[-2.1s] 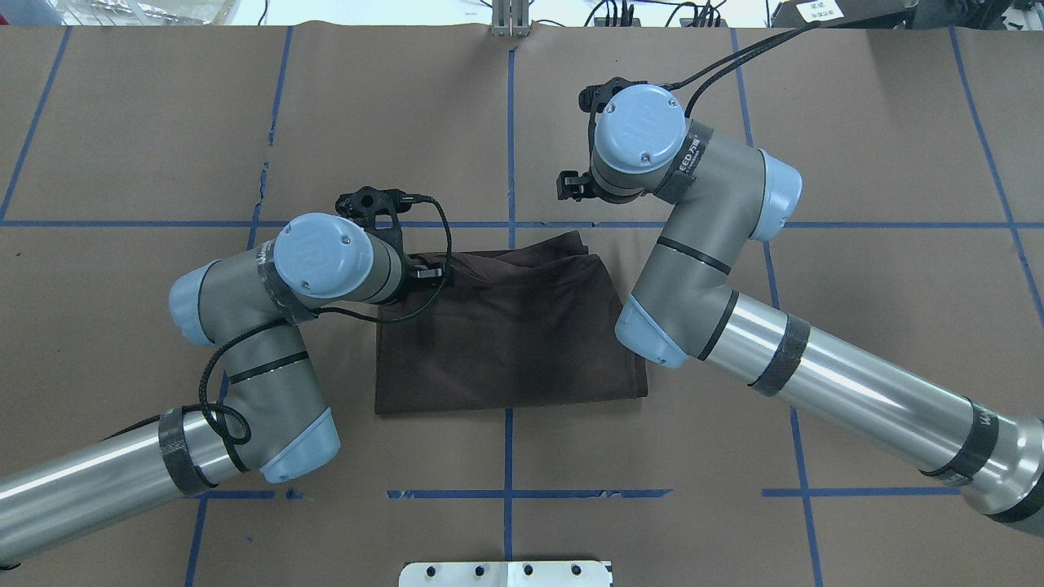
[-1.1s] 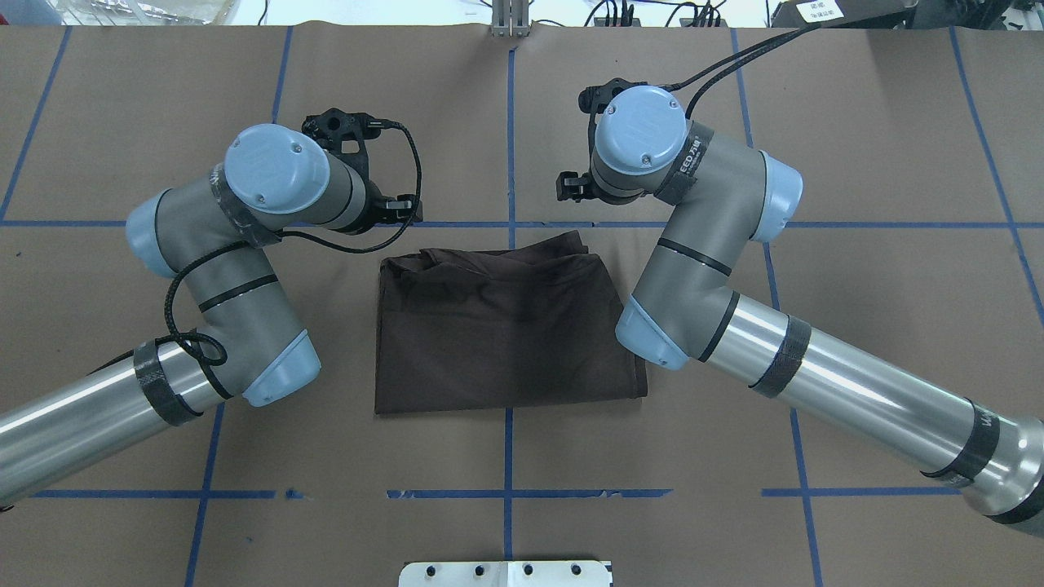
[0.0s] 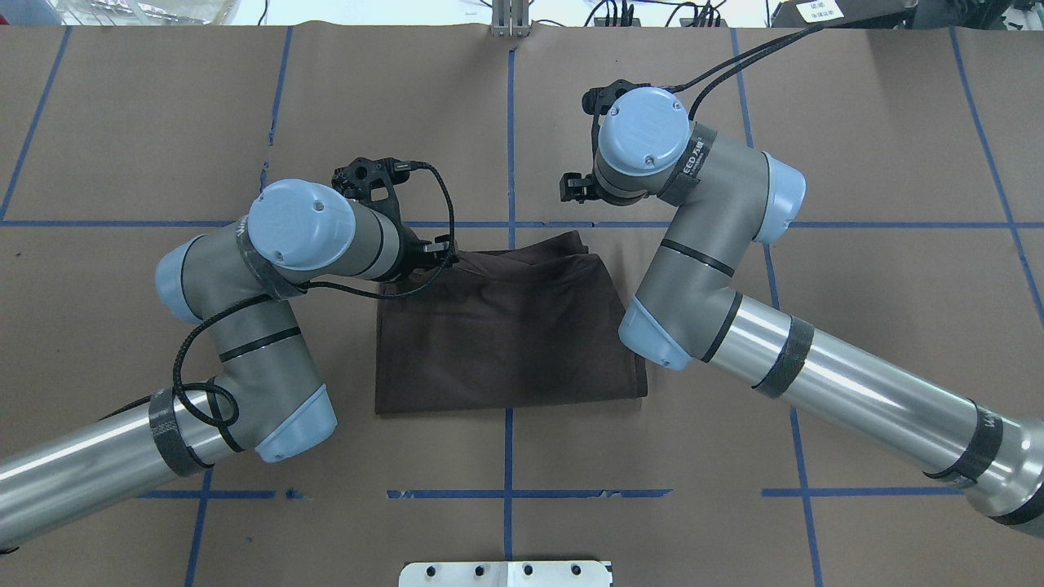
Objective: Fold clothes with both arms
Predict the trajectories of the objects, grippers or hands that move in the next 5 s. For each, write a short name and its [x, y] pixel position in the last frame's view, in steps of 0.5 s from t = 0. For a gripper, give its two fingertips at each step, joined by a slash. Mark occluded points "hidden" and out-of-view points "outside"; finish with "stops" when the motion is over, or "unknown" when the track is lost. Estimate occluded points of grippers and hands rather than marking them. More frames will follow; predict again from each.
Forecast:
dark brown shirt: [506, 329] [506, 329] [506, 329] [506, 329] [506, 329] [500, 322] [490, 310] stops
robot's left gripper: [411, 266]/[449, 259] [413, 269]/[451, 263] [425, 278]/[463, 273] [440, 282]/[452, 281] [445, 281]/[446, 281] [429, 243]/[429, 243] [428, 224]/[431, 224] [390, 211]/[433, 211] [352, 209]/[409, 212] stops
robot's right gripper: [582, 197]/[641, 192] [583, 197]/[642, 192] [583, 197]/[641, 192] [583, 198]/[641, 192] [583, 197]/[641, 192] [583, 198]/[642, 192] [582, 197]/[641, 192] [563, 205]/[623, 205] [537, 235]/[592, 240] [537, 231]/[583, 236] [543, 228]/[579, 232]

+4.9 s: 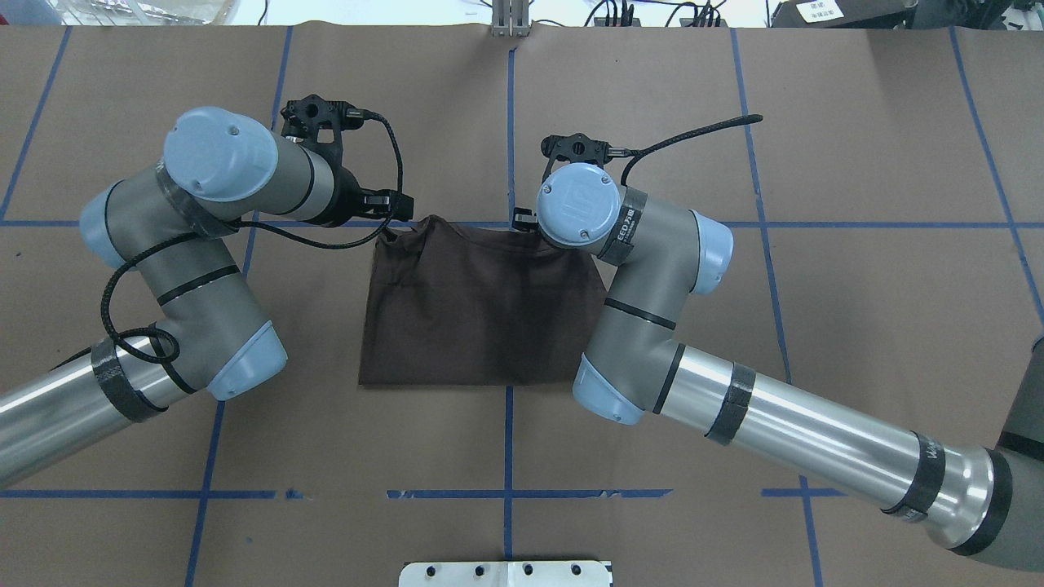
robot's left gripper: [348, 210]/[405, 213] [348, 210]/[406, 213] [348, 210]/[406, 213] [348, 210]/[406, 213] [349, 210]/[406, 213] [304, 226]/[365, 230] [124, 224]/[192, 243] outside outside outside outside
robot's right gripper: [542, 228]/[579, 232] [550, 229]/[578, 232] [567, 230]/[567, 230] [584, 215]/[584, 215] [581, 210]/[581, 210] [607, 190]/[653, 191] [773, 164]/[841, 153] [992, 186]/outside outside outside outside

